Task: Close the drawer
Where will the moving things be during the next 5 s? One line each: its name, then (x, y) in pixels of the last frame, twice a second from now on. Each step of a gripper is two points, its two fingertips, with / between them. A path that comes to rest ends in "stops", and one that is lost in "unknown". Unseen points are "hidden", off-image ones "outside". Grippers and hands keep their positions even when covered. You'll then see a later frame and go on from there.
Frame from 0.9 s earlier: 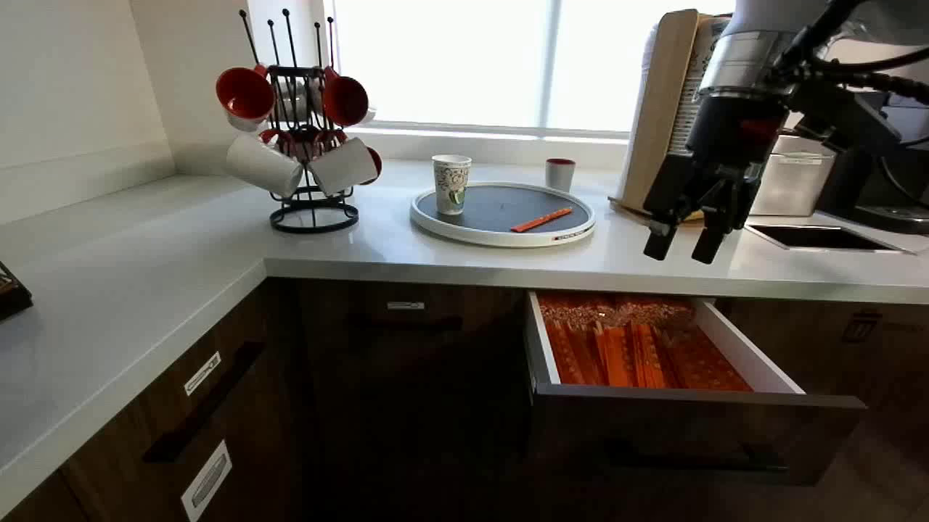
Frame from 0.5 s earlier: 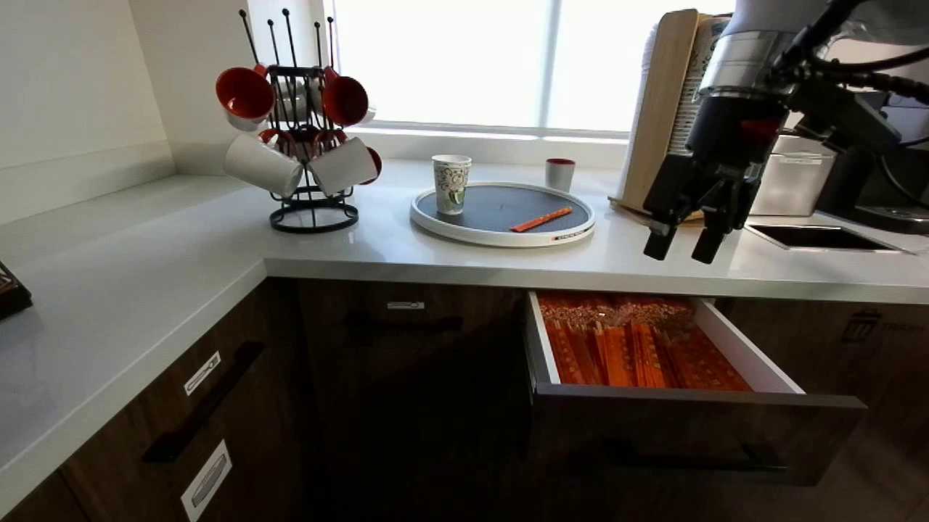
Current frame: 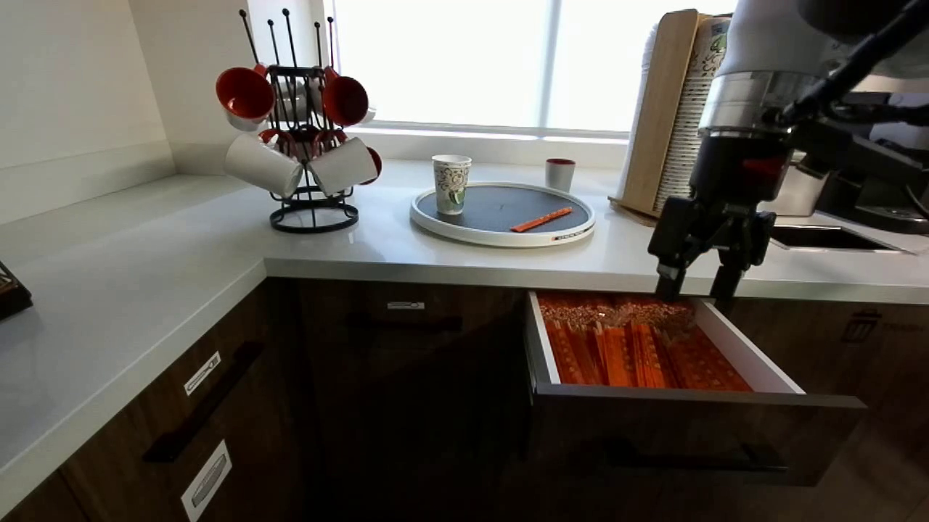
dark wooden drawer: (679, 386) (679, 386) (679, 386) (678, 384) (674, 381) (671, 377) (653, 358) (646, 350) (636, 340) (625, 330) (619, 325)
gripper: (717, 299)/(668, 301) (750, 383)/(711, 390) (708, 407)/(707, 407) (717, 437)/(716, 437) (699, 424)/(698, 424) (689, 413)/(689, 413) (680, 380)/(680, 380) (678, 369)/(677, 369) (665, 343)/(664, 343) (648, 324)/(648, 324) (644, 330)/(643, 330)

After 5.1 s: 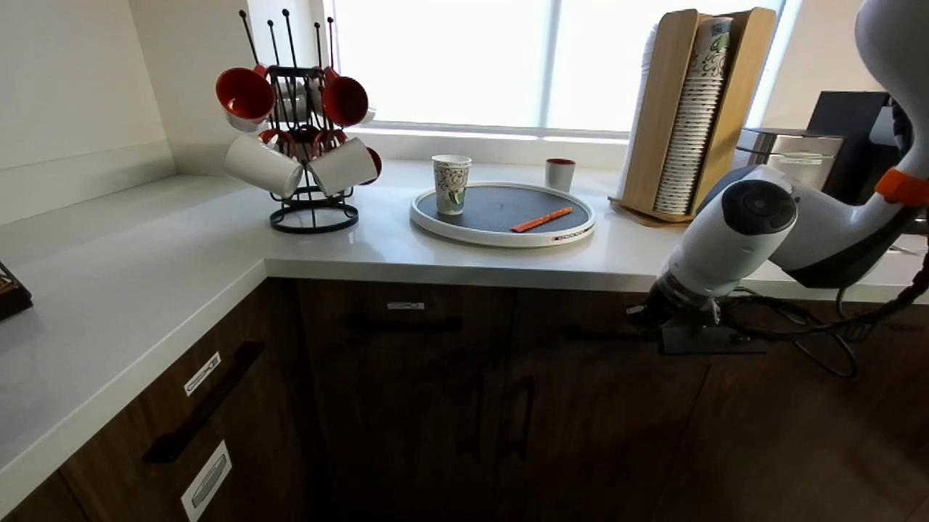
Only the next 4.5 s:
gripper: (645, 334)/(644, 334) (661, 352)/(661, 352) (661, 349)/(661, 349) (651, 343)/(650, 343) (651, 349)/(650, 349) (652, 355)/(651, 355) (702, 405)/(685, 405) (751, 393)/(701, 394) (737, 357)/(680, 357) (725, 283)/(664, 281)

